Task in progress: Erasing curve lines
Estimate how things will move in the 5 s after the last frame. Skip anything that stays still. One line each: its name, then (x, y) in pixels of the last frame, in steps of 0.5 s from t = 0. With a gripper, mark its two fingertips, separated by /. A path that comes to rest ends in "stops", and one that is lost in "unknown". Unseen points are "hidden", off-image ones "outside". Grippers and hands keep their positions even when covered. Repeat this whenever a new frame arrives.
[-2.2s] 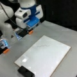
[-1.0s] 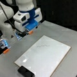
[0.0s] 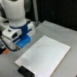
gripper: (19, 50)/(28, 43) (15, 58)/(25, 49) (15, 63)/(24, 54) (18, 69)/(27, 60) (21, 75)/(29, 65) outside/(29, 68) outside/(28, 70) outside/(28, 69) outside/(29, 67) (21, 76)/(29, 67) outside/(30, 68)

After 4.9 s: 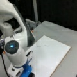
black whiteboard eraser: (26, 72) (26, 72) (26, 72) (26, 72) (26, 70) (28, 62) (32, 49) (32, 42) (32, 42) (32, 42) (32, 43)
gripper: outside/(30, 67) outside/(30, 68) outside/(29, 70) (24, 76)/(29, 71) (24, 73)/(29, 68) (25, 66)/(30, 61) (29, 50)/(34, 46) (28, 43)/(33, 40) (29, 42)/(34, 39) (29, 41)/(35, 39) (29, 43)/(35, 41)

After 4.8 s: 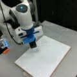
black whiteboard eraser: (32, 43) (33, 43) (35, 44) (35, 44) (35, 45) (36, 47) (37, 48) (37, 48) (38, 48) (40, 48) (42, 47)
gripper: (29, 42)/(34, 40) (30, 43)/(36, 42) (33, 43)/(38, 42) (33, 44)/(38, 42) (33, 45)/(38, 43) (34, 46)/(39, 45) (35, 47)/(40, 46) (35, 48)/(40, 46) (35, 48)/(40, 46) (38, 48)/(43, 46) (40, 47)/(45, 45)

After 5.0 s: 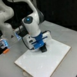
black whiteboard eraser: (42, 47) (44, 46) (46, 46) (47, 46) (49, 46) (51, 46) (52, 46) (53, 46) (53, 46) (48, 45) (43, 45)
gripper: (40, 47)/(45, 45) (42, 46)/(47, 44) (44, 46)/(48, 44) (45, 46)/(50, 44) (47, 46)/(52, 44) (49, 46)/(54, 43) (50, 46)/(55, 43) (51, 46)/(56, 43) (51, 46)/(56, 43) (42, 45)/(47, 43) (41, 45)/(46, 43)

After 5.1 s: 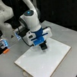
black whiteboard eraser: (42, 45) (39, 45) (38, 46) (35, 50) (32, 55) (32, 61) (31, 66) (29, 72) (26, 73) (27, 73) (27, 73)
gripper: (40, 45)/(45, 43) (36, 45)/(42, 43) (34, 48)/(40, 45) (31, 52)/(36, 48) (29, 58)/(33, 53) (28, 63)/(33, 58) (28, 69)/(33, 63) (27, 74)/(31, 69) (23, 76)/(28, 70) (24, 75)/(29, 69) (24, 75)/(29, 69)

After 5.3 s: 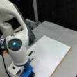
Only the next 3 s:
gripper: (24, 75)/(29, 69) (24, 75)/(29, 69) (22, 76)/(30, 68) (20, 73)/(28, 64) (20, 68)/(29, 59) (23, 64)/(31, 56) (25, 59)/(34, 51)

